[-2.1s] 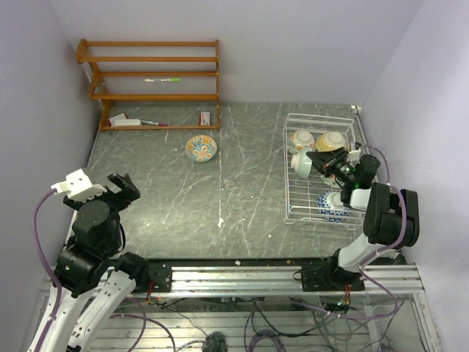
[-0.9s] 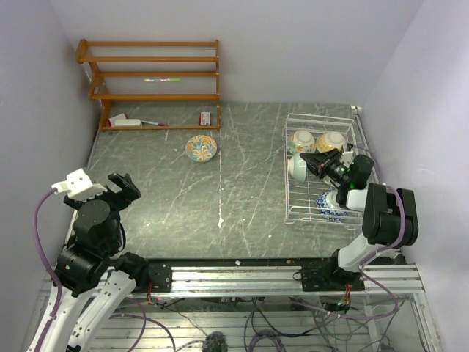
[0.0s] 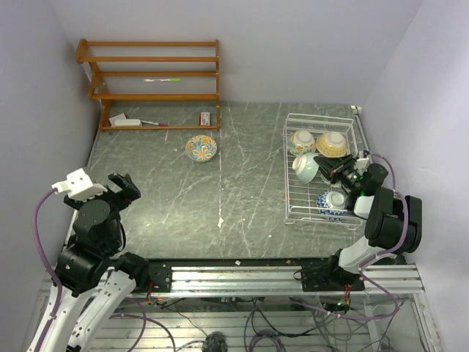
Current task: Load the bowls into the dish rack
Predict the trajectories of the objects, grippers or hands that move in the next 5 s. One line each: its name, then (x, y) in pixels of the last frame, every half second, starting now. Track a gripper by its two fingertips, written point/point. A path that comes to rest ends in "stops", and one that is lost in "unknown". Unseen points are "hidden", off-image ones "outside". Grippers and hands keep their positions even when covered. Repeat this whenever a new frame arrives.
pale green bowl: (306, 167) (303, 177) (304, 181) (305, 183) (305, 183) (305, 183) (305, 188) (305, 193) (305, 200) stops
robot's right gripper: (315, 159)/(314, 161) (317, 168)/(317, 170) (322, 168)/(324, 173) (321, 165)/(325, 170) (310, 168)/(319, 172) (311, 165)/(322, 170) (304, 165)/(316, 168) (303, 174)/(315, 177) (302, 185)/(315, 186) (303, 182)/(315, 183) (246, 143)/(262, 139)

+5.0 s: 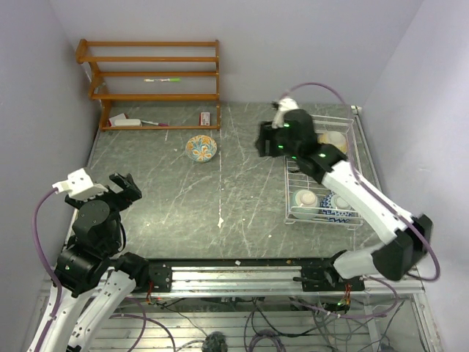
orange and blue floral bowl: (201, 148) (201, 148) hidden hidden hidden (239, 133) (281, 140) (299, 155) (304, 162) (307, 164) (300, 164)
robot's right gripper: (256, 143)/(271, 140) (197, 147)/(212, 134) (186, 167)/(198, 153) (192, 164)/(198, 157) (194, 161)/(196, 159) (223, 133)/(224, 133) (289, 133)/(290, 133) (308, 156)/(307, 157) (311, 152)/(311, 153) (311, 153)/(311, 154) (303, 150)/(303, 152)

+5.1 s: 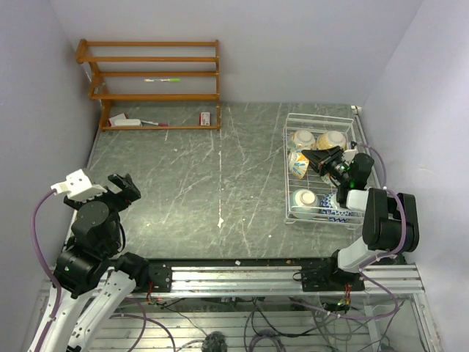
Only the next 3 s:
orange and blue floral bowl: (298, 164) (300, 163) (302, 168) (303, 174) stops
robot's right gripper: (303, 151)/(303, 152) (306, 152)/(307, 155) (311, 156)/(312, 161) (316, 166)/(318, 172) (319, 170)/(323, 177) (319, 161)/(327, 168) (259, 154)/(285, 153)

